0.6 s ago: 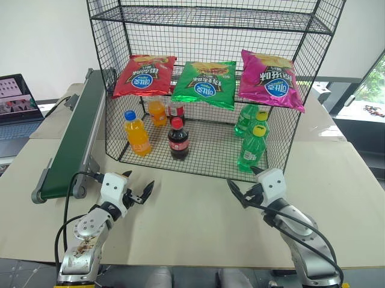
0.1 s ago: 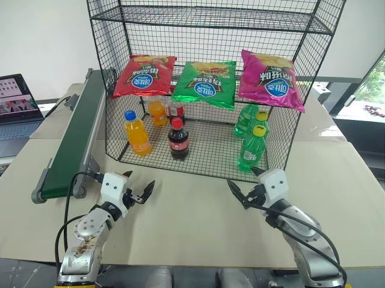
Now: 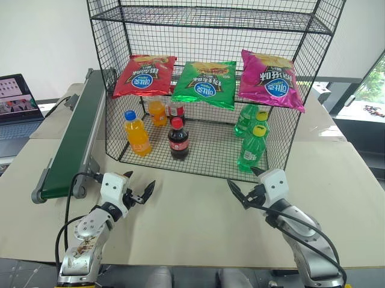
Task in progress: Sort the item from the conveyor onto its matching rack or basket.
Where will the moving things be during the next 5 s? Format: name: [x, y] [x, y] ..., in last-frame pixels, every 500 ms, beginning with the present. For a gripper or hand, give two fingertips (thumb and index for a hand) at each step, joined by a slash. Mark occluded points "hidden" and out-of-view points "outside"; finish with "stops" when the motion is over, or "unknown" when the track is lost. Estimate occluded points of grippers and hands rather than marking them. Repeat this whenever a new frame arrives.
orange soda bottle with blue cap: [138, 135] [128, 126] [113, 107] [85, 60] [83, 66] [78, 77] [70, 90] [60, 107] [49, 128] [37, 147] [64, 143]
left gripper: [133, 171]/[156, 180] [134, 170]/[156, 179] [134, 169]/[157, 179] [134, 168]/[157, 177] [113, 164]/[138, 171] [39, 154]/[75, 153] [21, 150]/[55, 145] [21, 146]/[54, 141] [17, 146]/[51, 140] [14, 146]/[45, 139] [44, 138]/[73, 132]
right gripper: [227, 179]/[250, 166] [226, 179]/[250, 166] [226, 179]/[250, 166] [226, 178]/[249, 165] [220, 178]/[241, 161] [194, 173]/[205, 147] [170, 166]/[177, 134] [168, 166]/[174, 133] [167, 166]/[173, 132] [166, 166]/[173, 132] [172, 168]/[182, 137]
human hand: outside outside [113, 96]/[126, 104] [77, 43]/[88, 53] [57, 26]/[64, 38] outside outside outside outside outside outside

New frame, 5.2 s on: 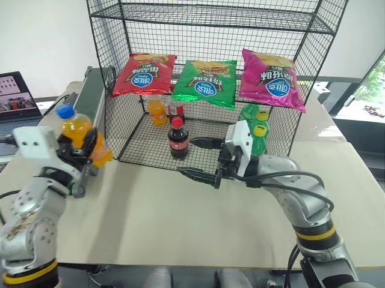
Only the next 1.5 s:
orange soda bottle with blue cap: [85, 137] [123, 131] [140, 131] [139, 133]
left gripper: [65, 132]/[95, 127] [109, 125]/[132, 123] [125, 124]/[148, 123] [124, 128]/[148, 128]
right gripper: [176, 169]/[188, 140] [178, 158]/[195, 136] [180, 153]/[200, 134] [182, 152]/[202, 133]

